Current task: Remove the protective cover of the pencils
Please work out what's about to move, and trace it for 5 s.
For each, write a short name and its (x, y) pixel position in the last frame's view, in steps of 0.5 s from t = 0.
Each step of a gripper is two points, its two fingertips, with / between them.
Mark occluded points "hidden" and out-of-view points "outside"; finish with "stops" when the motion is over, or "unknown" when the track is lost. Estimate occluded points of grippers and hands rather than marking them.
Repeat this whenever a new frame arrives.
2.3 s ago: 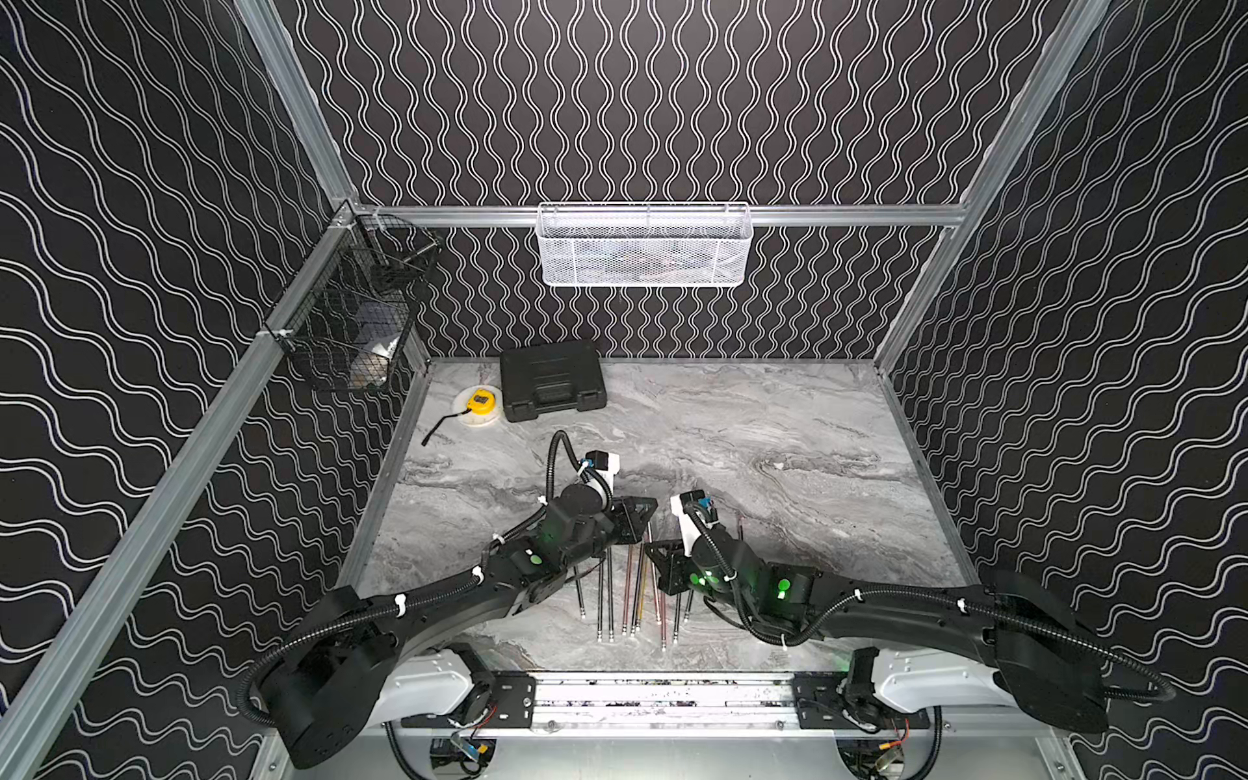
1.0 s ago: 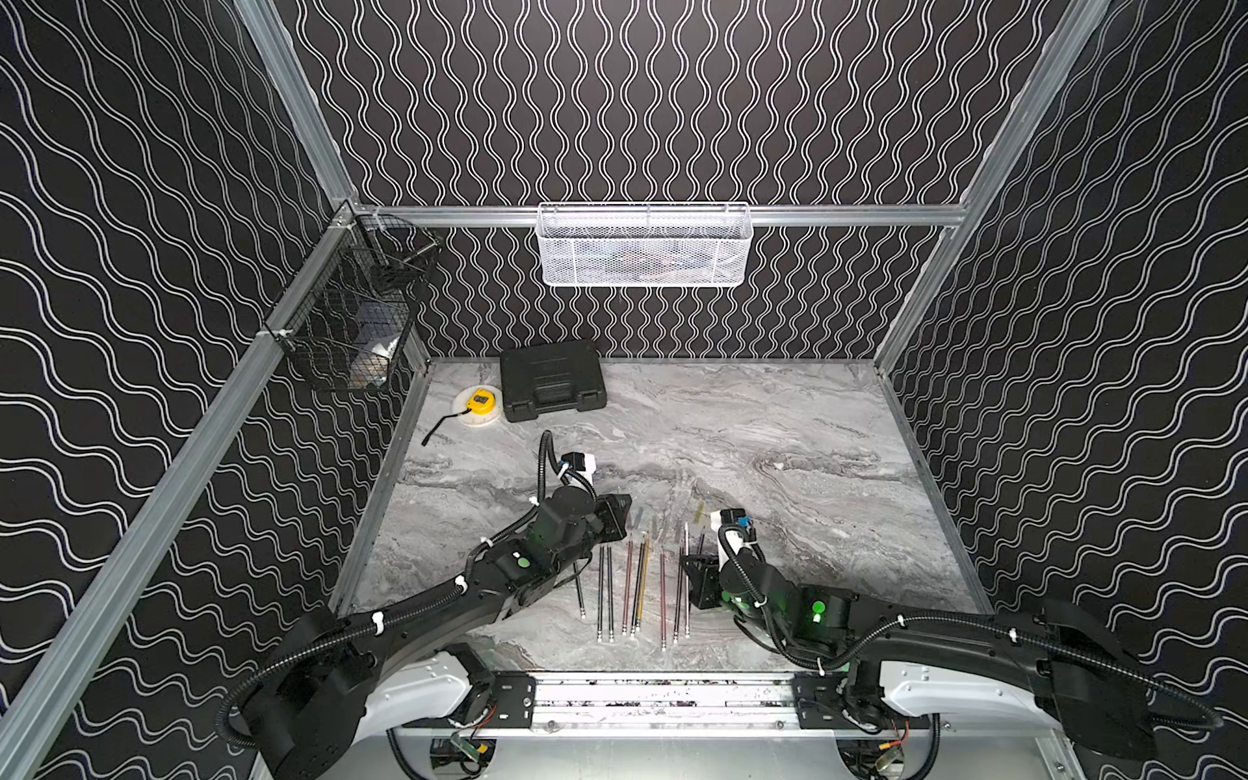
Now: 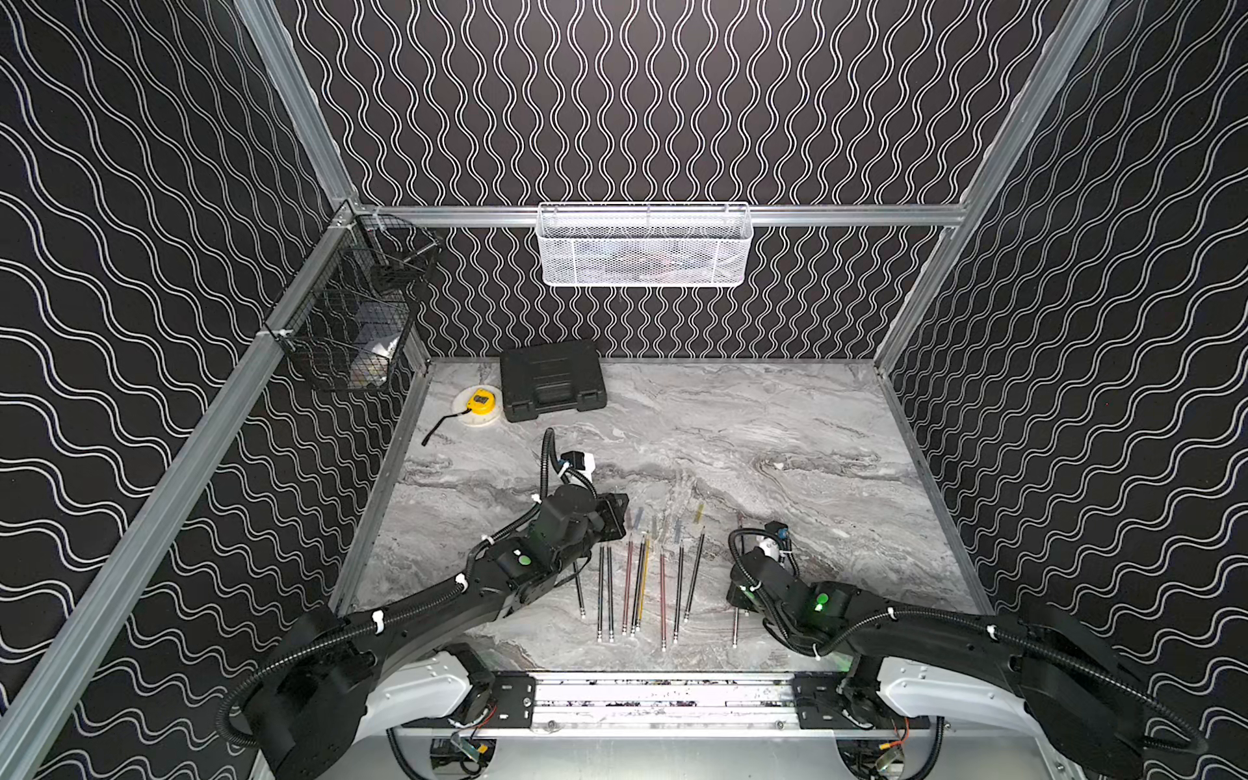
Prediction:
red pencil: (739, 595) (725, 593) (714, 585) stops
robot's left gripper: (623, 498)/(627, 497) (623, 499)/(627, 498) (623, 499)/(627, 498) (622, 498)/(626, 497) (642, 504)/(646, 504) (711, 520)/(716, 521) (716, 529)/(721, 530) (711, 518)/(715, 519) stops
robot's right gripper: (735, 574)/(736, 574) (721, 572)/(722, 573) (710, 563)/(714, 564) (708, 563)/(716, 565) (723, 543)/(741, 548) (756, 544)/(775, 551) (755, 547)/(773, 554) (753, 548)/(771, 556) stops

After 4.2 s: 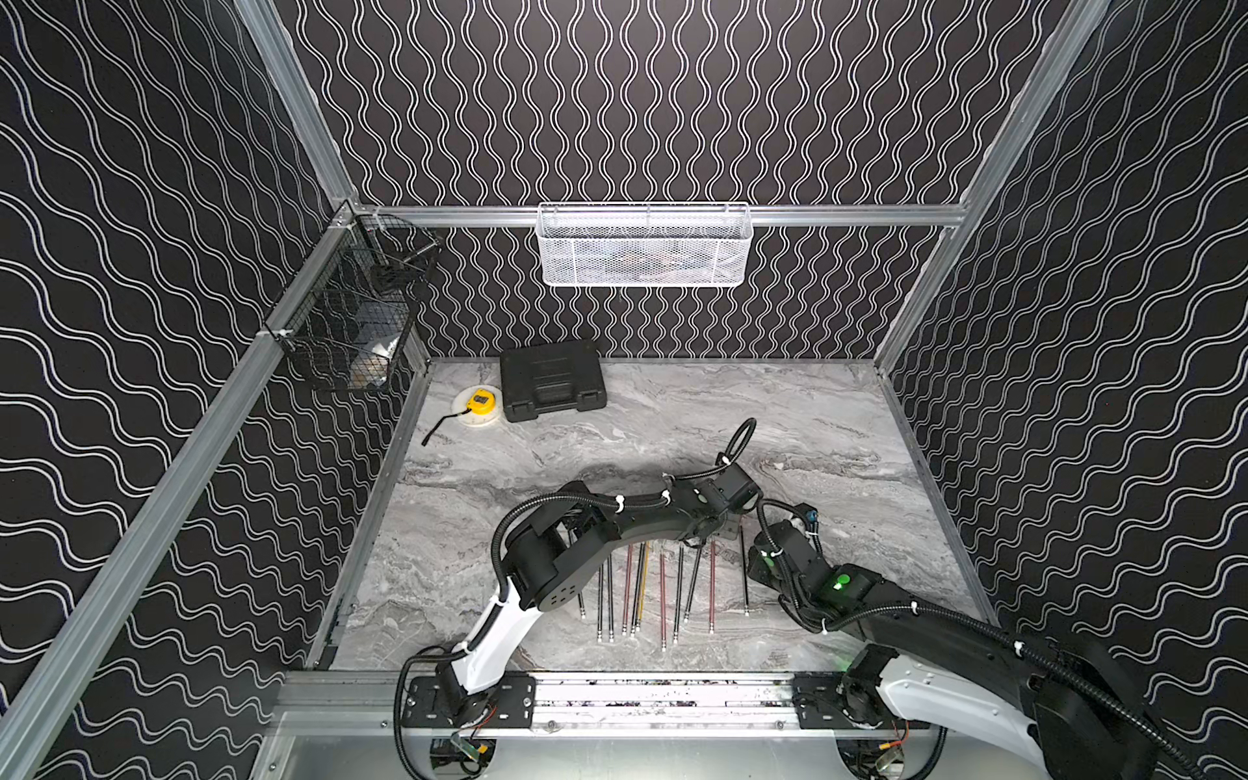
dark pencil: (743, 565) (743, 565) (743, 565) (743, 565) (744, 567) (727, 561) (720, 567) (723, 577) (714, 579) (706, 579) (696, 581)
clear cap of dark pencil: (739, 523) hidden hidden hidden hidden hidden hidden (721, 534) (709, 533) (698, 532) (690, 532)
robot's left gripper: (714, 514)/(723, 517) (708, 517)/(718, 520) (704, 516)/(715, 519) (617, 500)/(636, 499) (593, 496)/(612, 493) (595, 495)/(612, 492) (593, 496)/(610, 493) (616, 497)/(637, 494) (679, 511)/(700, 512) (689, 514)/(711, 516) (694, 515)/(706, 516)
robot's right gripper: (751, 549)/(768, 556) (750, 551)/(766, 557) (746, 551)/(759, 556) (741, 551)/(754, 555) (737, 545)/(747, 548) (725, 537)/(725, 537) (715, 539)/(716, 539) (726, 548)/(727, 548) (712, 539)/(712, 539) (700, 536)/(700, 536) (689, 539)/(689, 539)

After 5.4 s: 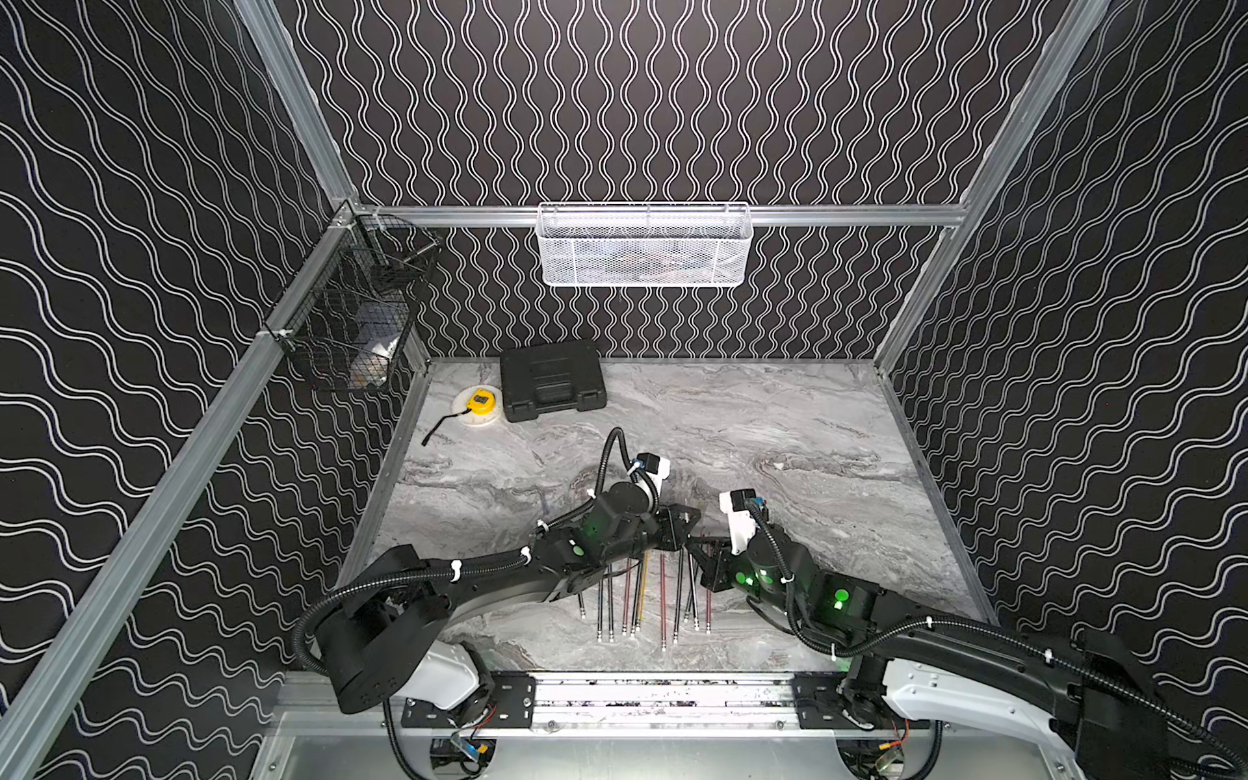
dark pencil: (692, 581) (691, 580) (687, 581) (685, 585) (706, 582) (736, 587) (743, 595) (734, 592) (725, 588) stops
clear cap of dark pencil: (686, 532) (685, 529) (679, 521) (670, 509) (664, 505) (662, 505) (661, 505) (661, 505) (661, 505) hidden hidden
robot's left gripper: (695, 514)/(700, 514) (691, 509)/(695, 509) (685, 507)/(689, 506) (668, 495)/(672, 494) (662, 493)/(666, 492) (659, 495)/(663, 494) (660, 496)/(664, 495) (660, 496)/(664, 495) (661, 495)/(665, 495) (666, 495)/(670, 494) (681, 500)/(685, 500)
robot's right gripper: (688, 538)/(688, 538) (685, 537)/(685, 537) (680, 536)/(680, 536) (674, 553)/(674, 553) (695, 548)/(695, 548) (751, 553)/(751, 553) (745, 567)/(745, 568) (739, 565)/(739, 565) (724, 555)/(725, 555) stops

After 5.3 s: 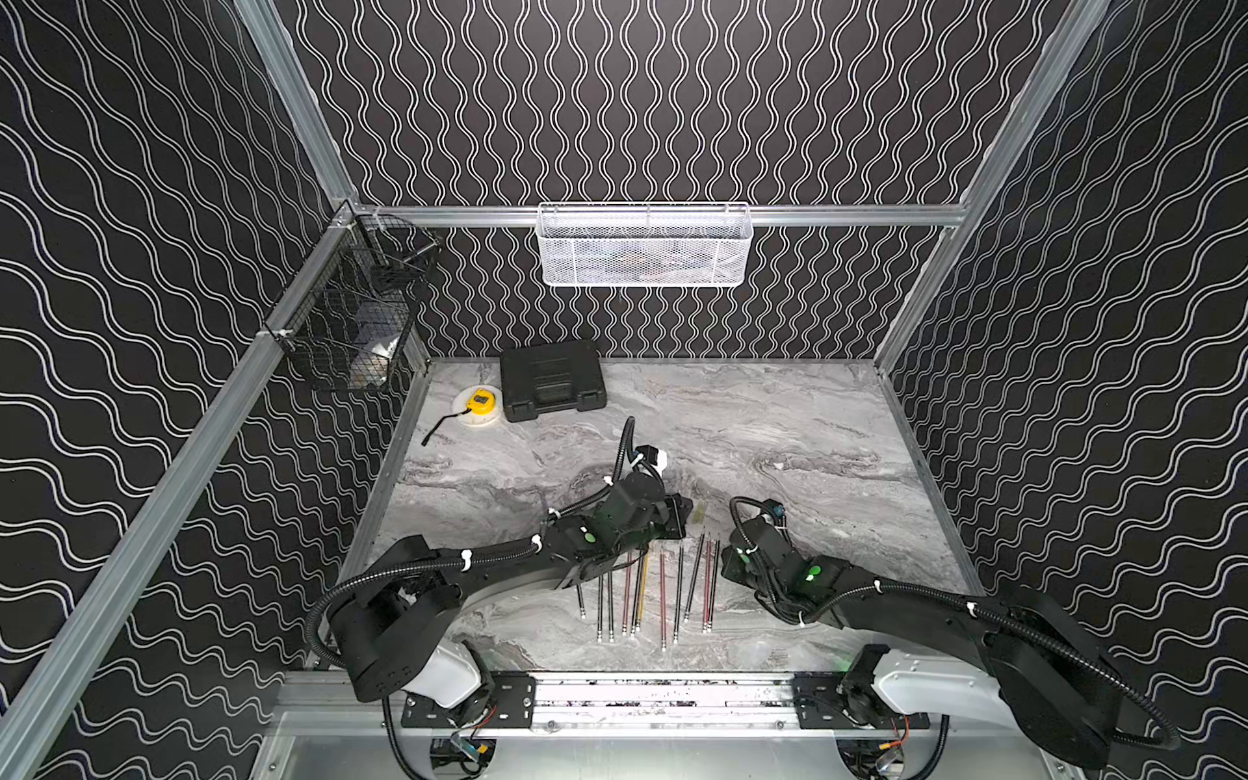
robot's left gripper: (688, 504)/(693, 504) (711, 507)/(715, 508) (727, 526)/(732, 527) (723, 523)/(727, 525) (719, 524)/(724, 525) (717, 523)/(726, 525) (714, 485)/(737, 491) (548, 456)/(604, 459) (479, 502)/(528, 499) (481, 465)/(529, 459) (480, 471)/(527, 468)
robot's right gripper: (724, 550)/(734, 554) (727, 547)/(738, 551) (749, 546)/(762, 552) (751, 549)/(764, 555) (751, 550)/(765, 556) (751, 546)/(765, 552) (748, 495)/(791, 517) (792, 460)/(851, 467) (832, 479)/(882, 494) (820, 461)/(867, 474) (817, 458)/(864, 471)

